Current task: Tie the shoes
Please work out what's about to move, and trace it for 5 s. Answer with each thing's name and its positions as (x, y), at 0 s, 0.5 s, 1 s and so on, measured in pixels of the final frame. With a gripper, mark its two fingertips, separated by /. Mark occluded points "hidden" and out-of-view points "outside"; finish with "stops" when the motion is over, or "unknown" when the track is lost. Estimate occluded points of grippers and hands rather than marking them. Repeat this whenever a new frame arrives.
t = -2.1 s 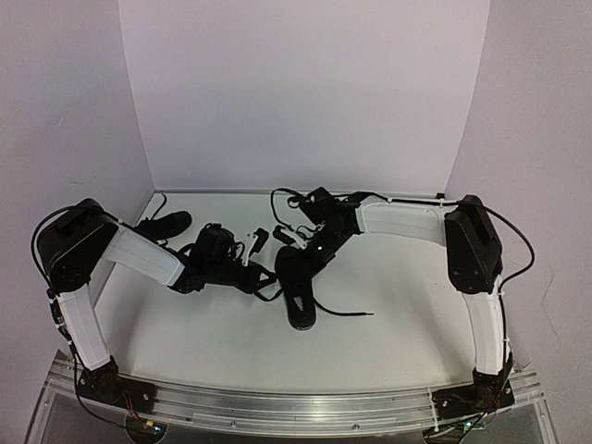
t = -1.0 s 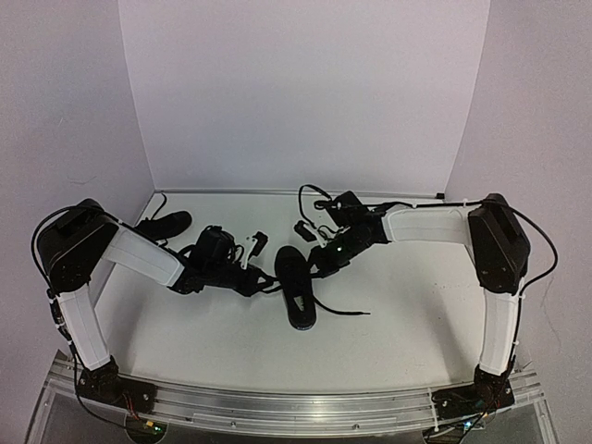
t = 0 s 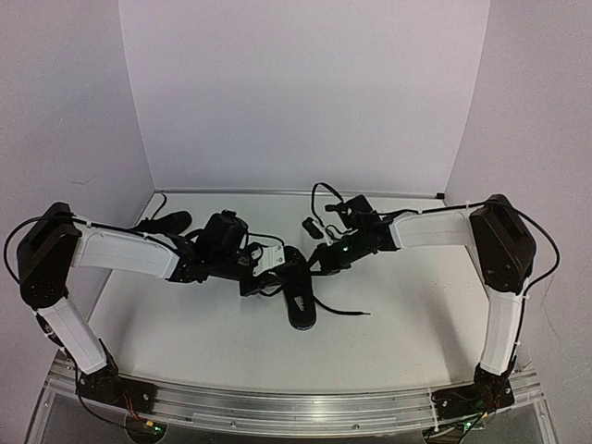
left gripper: (282, 275)/(280, 281) (288, 280)/(286, 285) (291, 284)/(290, 288) (293, 278)/(291, 282) stops

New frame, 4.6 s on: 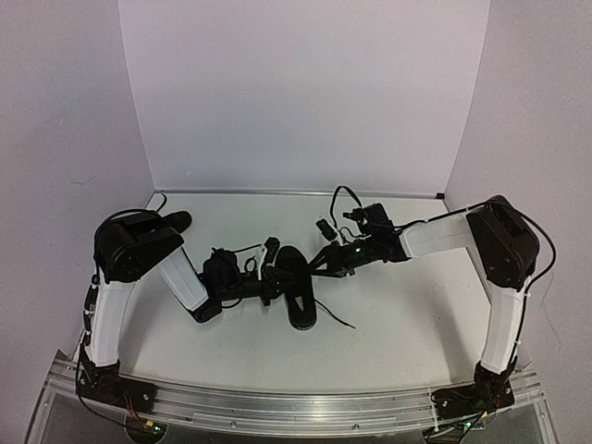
left gripper: (295, 275)/(295, 281) (296, 275)/(296, 281) (297, 275)/(297, 281) (297, 275)/(297, 282) (291, 276)/(292, 285) (284, 269)/(285, 279) (283, 271)/(284, 278) (296, 285)/(295, 289) (305, 295)/(303, 299) (307, 298)/(305, 302) (310, 300)/(308, 304)
right gripper: (306, 268)/(309, 274) (306, 269)/(309, 276) (305, 269)/(309, 277) (306, 270)/(310, 277) (306, 270)/(310, 277) (306, 269)/(310, 276) (306, 268)/(310, 276) (304, 263)/(307, 271) (298, 256)/(301, 264) (291, 253)/(294, 260) (287, 253)/(290, 259)

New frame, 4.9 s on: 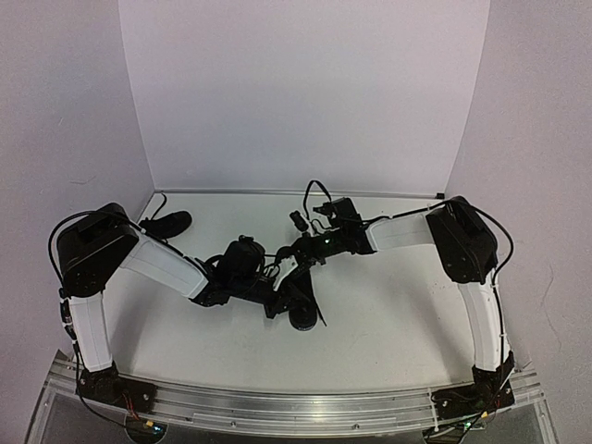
left gripper: (310, 300)/(308, 303) (311, 301)/(309, 304) (312, 301)/(311, 305) (296, 256)/(300, 272) (282, 251)/(282, 265) (278, 254)/(276, 266) (280, 253)/(278, 265) (283, 254)/(280, 267) (286, 257)/(284, 268) (286, 262)/(285, 267) (277, 258)/(276, 262)
right gripper: (287, 253)/(290, 259) (287, 253)/(290, 259) (287, 253)/(290, 260) (291, 236)/(293, 241) (308, 277)/(310, 282) (315, 301)/(317, 306) (314, 303)/(317, 308) (317, 301)/(320, 305) (320, 298)/(323, 302) (321, 299)/(323, 302) (325, 302)/(326, 306)

